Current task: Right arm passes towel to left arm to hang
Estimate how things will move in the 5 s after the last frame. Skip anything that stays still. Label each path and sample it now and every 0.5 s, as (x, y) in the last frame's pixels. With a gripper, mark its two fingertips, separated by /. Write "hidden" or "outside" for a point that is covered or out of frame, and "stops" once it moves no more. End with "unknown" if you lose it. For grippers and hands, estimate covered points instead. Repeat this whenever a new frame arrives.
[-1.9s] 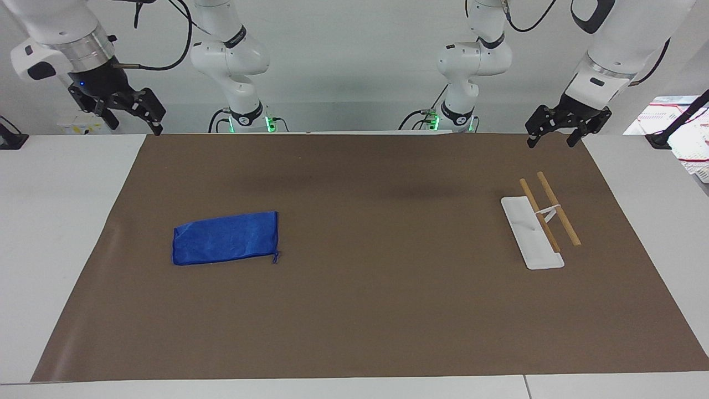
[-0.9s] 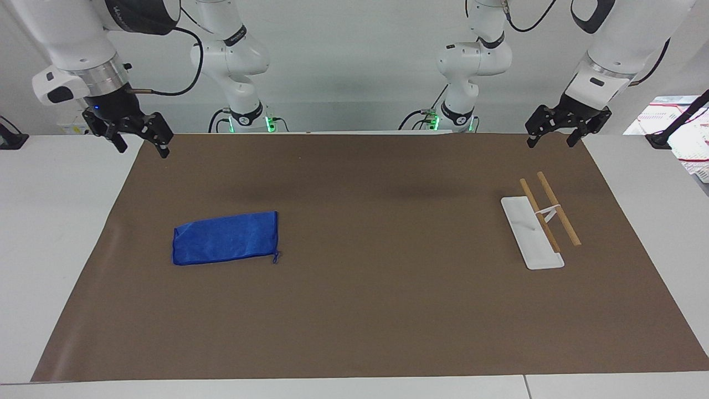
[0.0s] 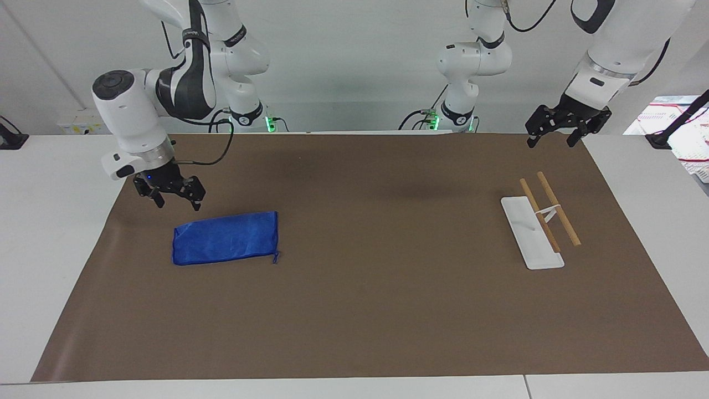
blue towel: (226, 238) (226, 238) (226, 238) (226, 238) (226, 239) (226, 239) (223, 233) (232, 216) (275, 198) (327, 187) (380, 165)
robot's right gripper: (163, 206)/(197, 208) (187, 228)/(220, 228) (194, 232)/(226, 232) (201, 241)/(232, 239) (204, 240)/(234, 238) (216, 243)/(227, 242) (213, 232)/(218, 232) (220, 203)/(225, 203) (260, 191)/(263, 189) (320, 179)/(322, 177) (374, 154)/(375, 151)

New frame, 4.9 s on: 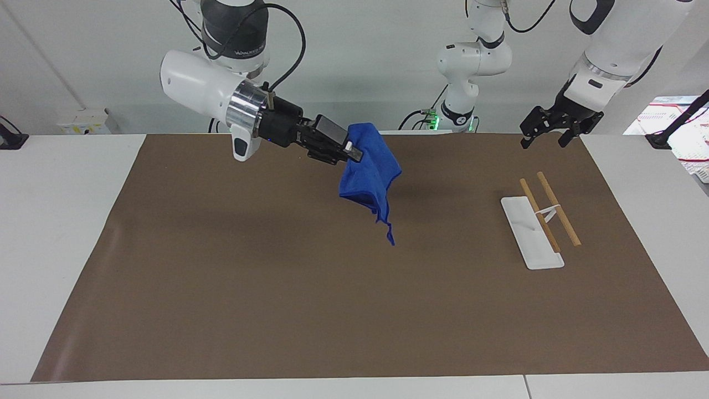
blue towel: (370, 172) (405, 148) (428, 137) (434, 134) (434, 134) (433, 135) (433, 136) (433, 136) (430, 149) (421, 181) (424, 189)
robot's left gripper: (525, 146)/(560, 145) (505, 148)/(532, 145) (484, 152)/(496, 149) (484, 150)/(479, 141) (464, 152)/(453, 138) (452, 157)/(438, 142) (451, 159)/(442, 151) (446, 156)/(446, 156) stops
robot's right gripper: (363, 161)/(364, 158) (399, 139)/(400, 137) (424, 126)/(425, 124) (430, 124)/(431, 122) (430, 124)/(431, 122) (429, 125)/(430, 123) (428, 126)/(429, 124) (428, 126)/(429, 124) (426, 128)/(427, 125) (422, 133)/(427, 117) (406, 148)/(420, 127)

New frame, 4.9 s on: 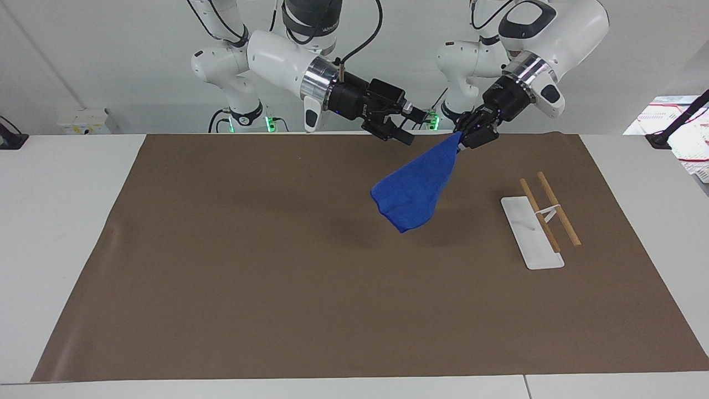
blue towel: (418, 190) (441, 188) (437, 198) (463, 183) (474, 206) (520, 197) (543, 202) (555, 204) (542, 206) (539, 207) (549, 207)
robot's left gripper: (447, 157)/(447, 156) (445, 166)/(445, 166) (454, 170)/(455, 170) (472, 173)/(473, 173) (499, 179)/(500, 179) (544, 183)/(544, 183) (575, 183)/(575, 183) (598, 179)/(598, 179) (574, 182)/(574, 182) (572, 181)/(572, 181) (585, 179)/(584, 179)
robot's right gripper: (413, 140)/(424, 120) (360, 187)/(383, 168) (266, 228)/(300, 216) (194, 215)/(235, 212) (152, 158)/(193, 160) (135, 135)/(177, 139) (142, 138)/(183, 142) (157, 138)/(199, 139) stops

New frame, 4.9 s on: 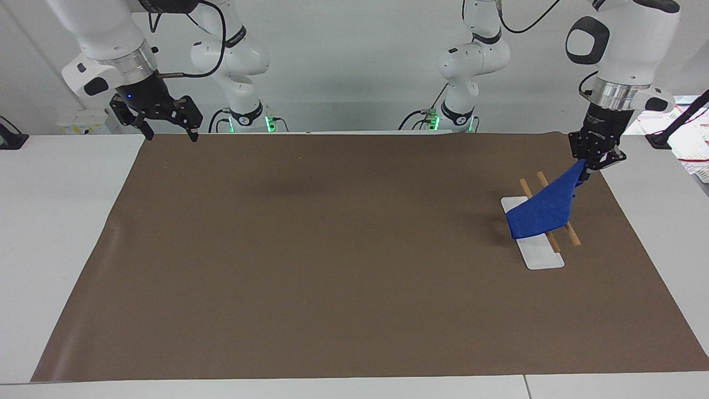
blue towel: (547, 207) (561, 206) (562, 208) (560, 210) (559, 211) (557, 215) (547, 218) stops
robot's left gripper: (583, 180)/(582, 179) (606, 178)/(605, 177) (611, 185)/(610, 184) (611, 187)/(610, 187) (605, 197)/(604, 196) (599, 205)/(599, 205) (604, 209)/(591, 201) (619, 211)/(592, 194) (613, 218)/(603, 199) (562, 213)/(581, 200) (524, 190)/(558, 186)

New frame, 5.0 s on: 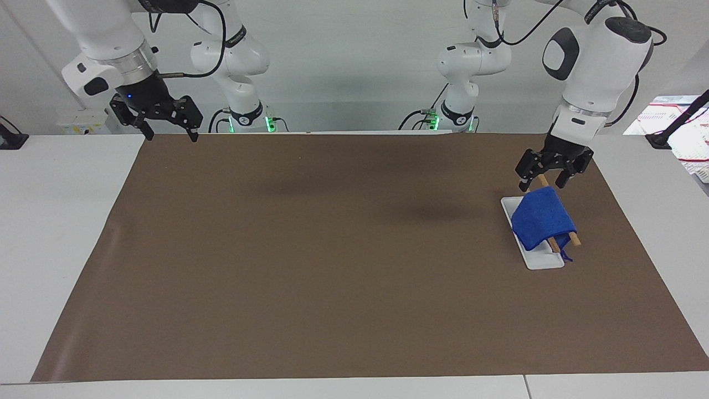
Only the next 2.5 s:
robot's left gripper: (524, 189)/(558, 186) (523, 158)/(561, 159) (526, 142)/(565, 143) (526, 141)/(565, 143) (530, 141)/(570, 143) (532, 141)/(571, 143)

